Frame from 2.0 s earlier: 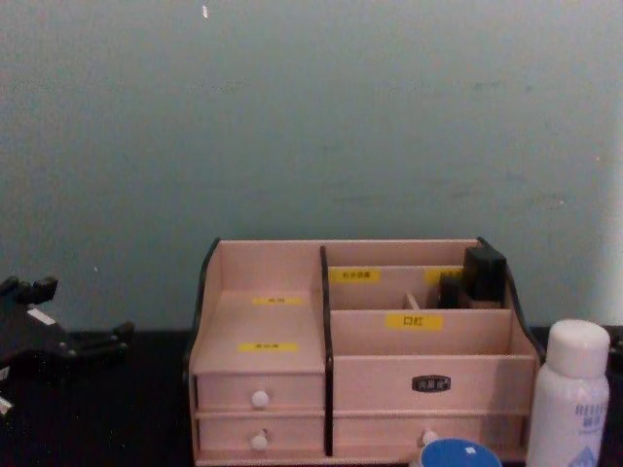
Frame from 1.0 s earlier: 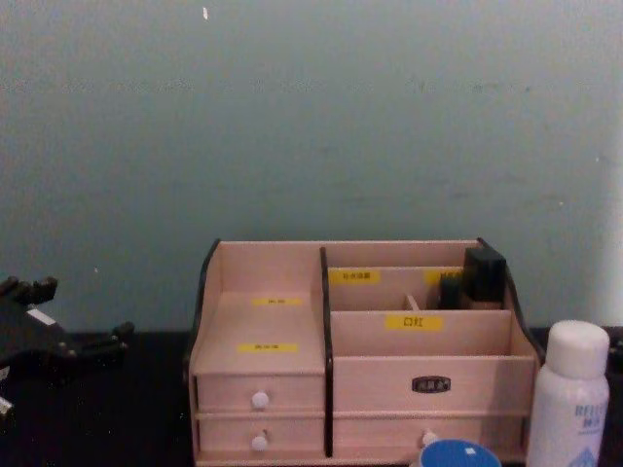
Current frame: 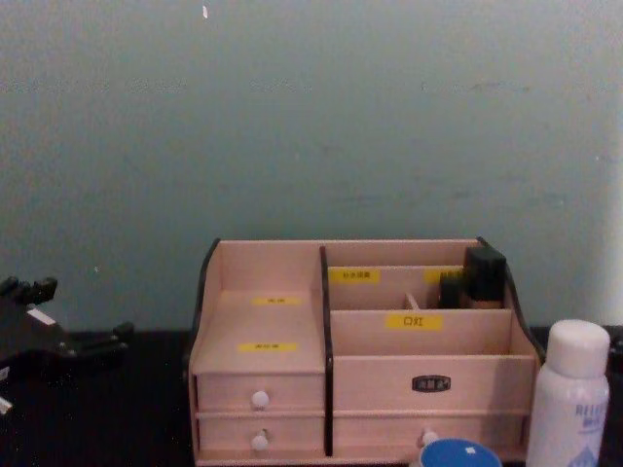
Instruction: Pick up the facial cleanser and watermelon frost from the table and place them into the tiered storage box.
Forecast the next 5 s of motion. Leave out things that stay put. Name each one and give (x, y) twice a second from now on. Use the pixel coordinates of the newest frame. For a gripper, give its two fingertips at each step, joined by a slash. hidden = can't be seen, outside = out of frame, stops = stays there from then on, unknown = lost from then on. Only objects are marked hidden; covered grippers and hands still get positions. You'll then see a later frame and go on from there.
robot's right gripper: (607, 336)/outside (607, 336)/outside (607, 336)/outside (620, 338)/outside outside outside (621, 450)/outside (569, 433)/outside (533, 421)/(594, 381) (524, 426)/(585, 386) (525, 425)/(584, 388)

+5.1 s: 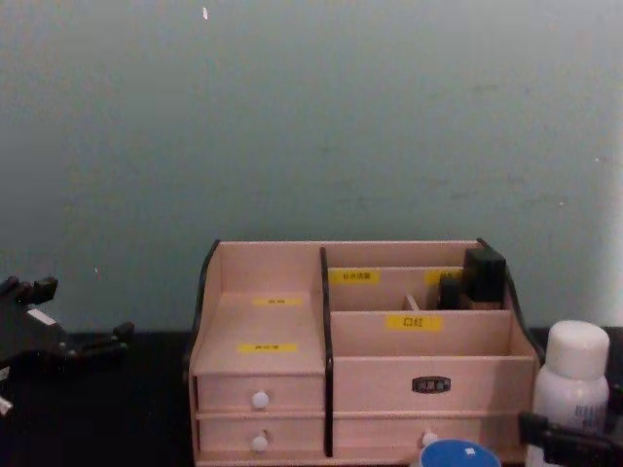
white spray bottle: (568, 424) (561, 428) (568, 376) (574, 323) (527, 243) (472, 216) (428, 205) (398, 213) (389, 231) (382, 247) (383, 269)
robot's right gripper: (527, 424)/(582, 389) (535, 416)/(572, 393) (541, 402)/(577, 379) (553, 304)/(589, 287) (502, 226)/(538, 212) (452, 201)/(486, 191) (407, 192)/(441, 180) (378, 200)/(412, 189) (370, 216)/(404, 206) (362, 233)/(395, 224) (362, 256)/(396, 245)

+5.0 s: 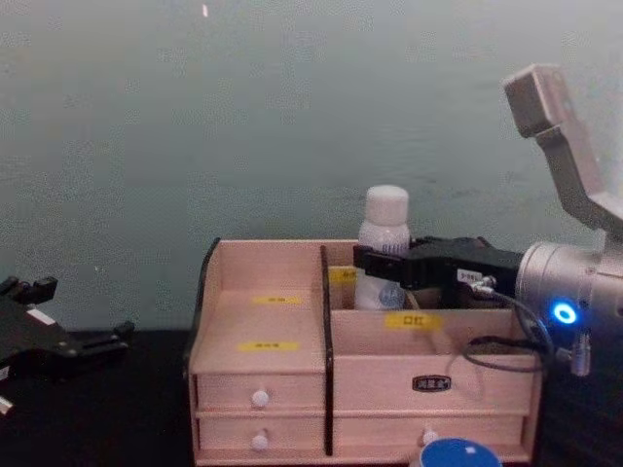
robot's right gripper: (362, 256)/(396, 245) (365, 265)/(398, 253) (364, 266)/(399, 254) (355, 270)/(411, 250) (355, 246)/(411, 227) (381, 184)/(439, 166) (445, 304)/(498, 270) (474, 444)/(523, 390) outside/(515, 435) outside/(503, 448) outside/(492, 449)

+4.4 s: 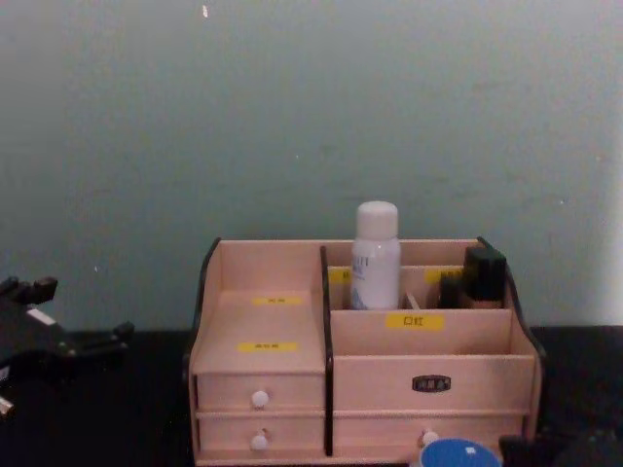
clear jar with blue lid: (458, 465) (458, 465) (458, 465) (458, 465) (458, 465) (458, 465) (456, 465) (454, 465) (453, 465) (453, 463) (445, 419)
robot's right gripper: outside/(505, 447) outside/(492, 450) outside/(492, 450) outside/(492, 449) outside/(492, 448) outside/(489, 440) outside/(485, 446) outside/(483, 448) outside/(477, 453) outside/(477, 442) (439, 412)/(472, 374)

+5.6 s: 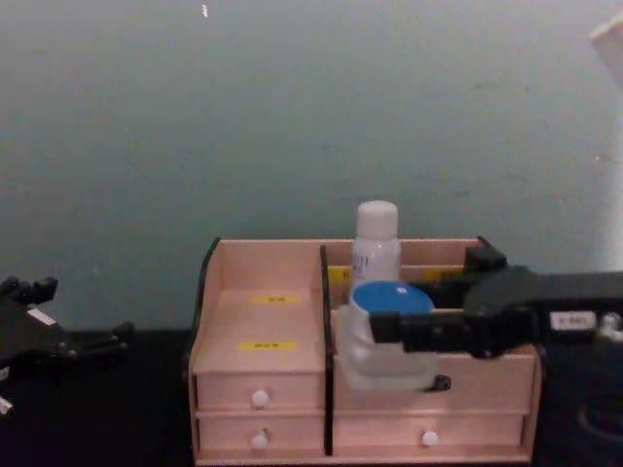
clear jar with blue lid: (387, 337) (327, 285) (286, 271) (273, 291) (272, 303) stops
robot's right gripper: (378, 324)/(411, 293) (313, 266)/(347, 243) (268, 250)/(303, 230) (257, 276)/(293, 258) (259, 291)/(295, 272) (258, 292)/(297, 272) (253, 296)/(304, 270) (249, 258)/(302, 235) (313, 157)/(372, 144) (473, 142)/(541, 133) (559, 216)/outside

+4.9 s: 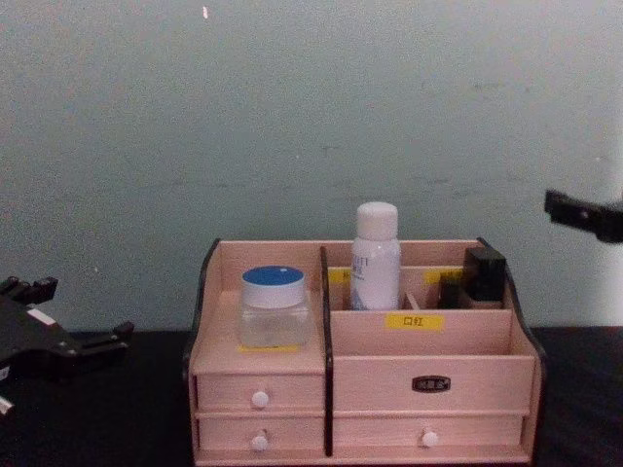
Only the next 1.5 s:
robot's right gripper: (554, 200)/outside (562, 272)/outside (561, 288)/outside (560, 286)/outside

